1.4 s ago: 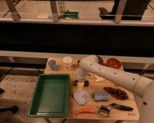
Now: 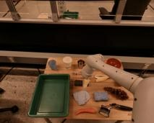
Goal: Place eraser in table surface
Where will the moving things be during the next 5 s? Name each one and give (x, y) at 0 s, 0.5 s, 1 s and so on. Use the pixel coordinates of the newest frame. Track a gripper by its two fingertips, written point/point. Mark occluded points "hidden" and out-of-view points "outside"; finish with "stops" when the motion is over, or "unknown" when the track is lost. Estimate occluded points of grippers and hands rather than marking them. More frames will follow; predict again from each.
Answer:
black rectangular eraser: (82, 83) (82, 83) (82, 84) (82, 84) (82, 84) (82, 79) (82, 76) (81, 77) (82, 78) (83, 80) (82, 81)
robot's right gripper: (83, 86)/(78, 73) (83, 87)/(78, 75) (83, 87)/(79, 79) (82, 83)/(81, 82) (81, 83)/(81, 82) (81, 77)/(80, 76) (81, 74)/(80, 73) (79, 76)/(79, 75) (81, 77)/(81, 76) (82, 80)/(81, 77) (84, 86)/(79, 76)

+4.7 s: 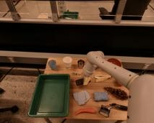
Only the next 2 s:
robot's right gripper: (83, 82)/(80, 77) (85, 87)/(79, 75) (85, 87)/(78, 75) (84, 86)/(78, 74) (86, 84)/(79, 71)

